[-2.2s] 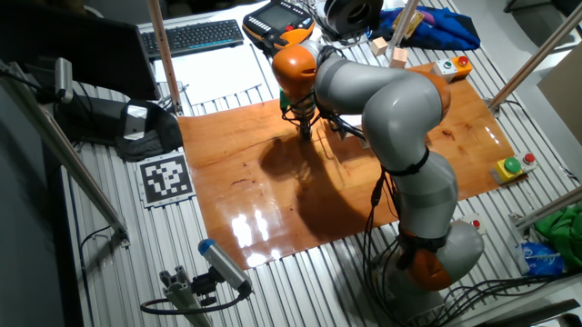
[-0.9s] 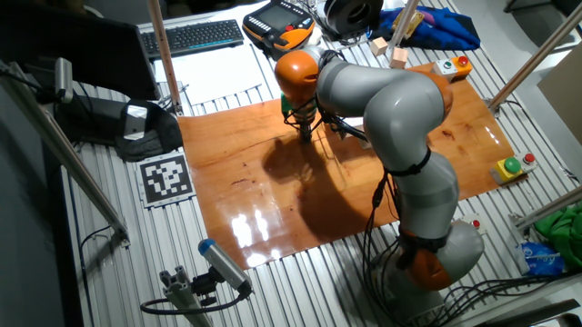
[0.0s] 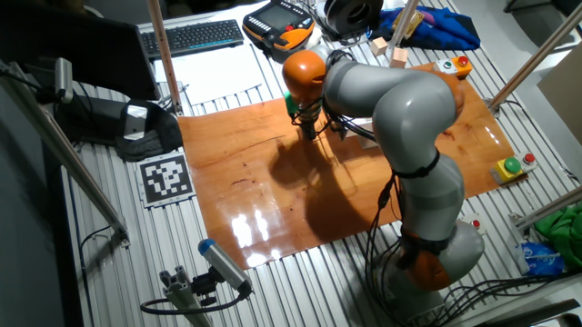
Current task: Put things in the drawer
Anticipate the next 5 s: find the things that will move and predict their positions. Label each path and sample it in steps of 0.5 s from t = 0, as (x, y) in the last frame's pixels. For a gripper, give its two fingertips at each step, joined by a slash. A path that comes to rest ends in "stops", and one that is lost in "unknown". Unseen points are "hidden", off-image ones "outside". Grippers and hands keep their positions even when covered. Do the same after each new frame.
small wooden block: (305, 134) (307, 129) (308, 127) (308, 128) (309, 128) (309, 128) (308, 122) (310, 116) (316, 110) (326, 102) (339, 96)
gripper: (306, 126)/(309, 137) (307, 121)/(311, 132) (309, 119)/(314, 130) (309, 120)/(314, 131) (310, 119)/(315, 130) (310, 119)/(315, 131) (310, 115)/(315, 126) (310, 109)/(314, 120) (317, 102)/(322, 114) (325, 95)/(331, 107) (336, 90)/(343, 101)

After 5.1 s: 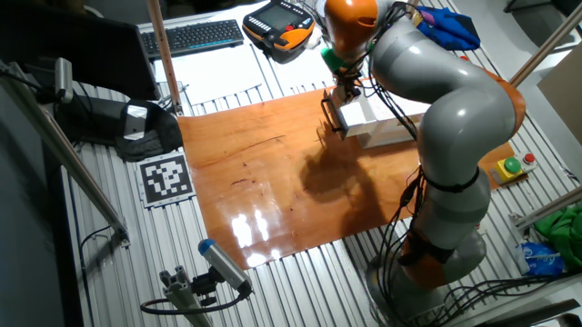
small wooden block: (341, 95) (351, 98) (351, 104) (351, 106) (351, 108) (351, 110) stops
gripper: (338, 90)/(345, 101) (349, 91)/(356, 102) (351, 96)/(357, 107) (350, 98)/(356, 109) (350, 100)/(355, 112) (350, 103)/(356, 114) stops

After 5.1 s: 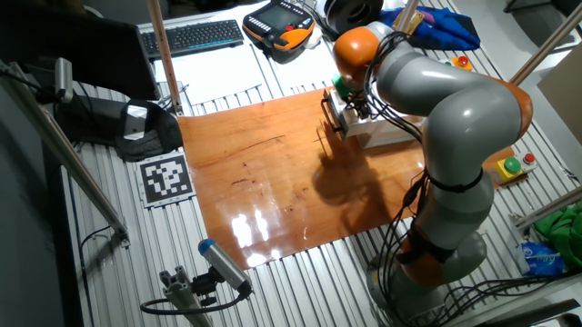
gripper: (350, 100)/(358, 116) (352, 96)/(359, 109) (353, 96)/(355, 99) (343, 96)/(343, 96) (332, 99)/(332, 99) (329, 100)/(329, 100) (328, 106)/(328, 106) stops

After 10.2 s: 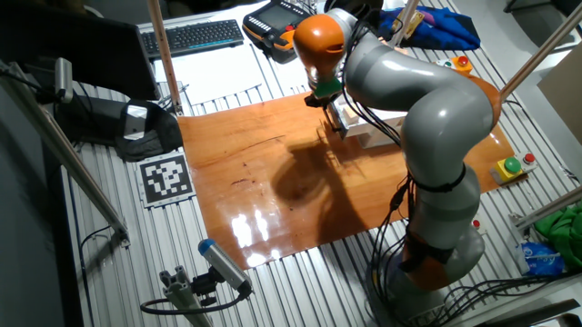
gripper: (323, 107)/(323, 107) (324, 108)/(325, 108) (321, 109)/(329, 107) (322, 111)/(329, 108) (321, 114)/(328, 111) (321, 115)/(328, 113) (323, 115)/(327, 114) (325, 114)/(327, 113) (327, 113)/(329, 113) (330, 112)/(332, 111) (333, 111)/(335, 111)

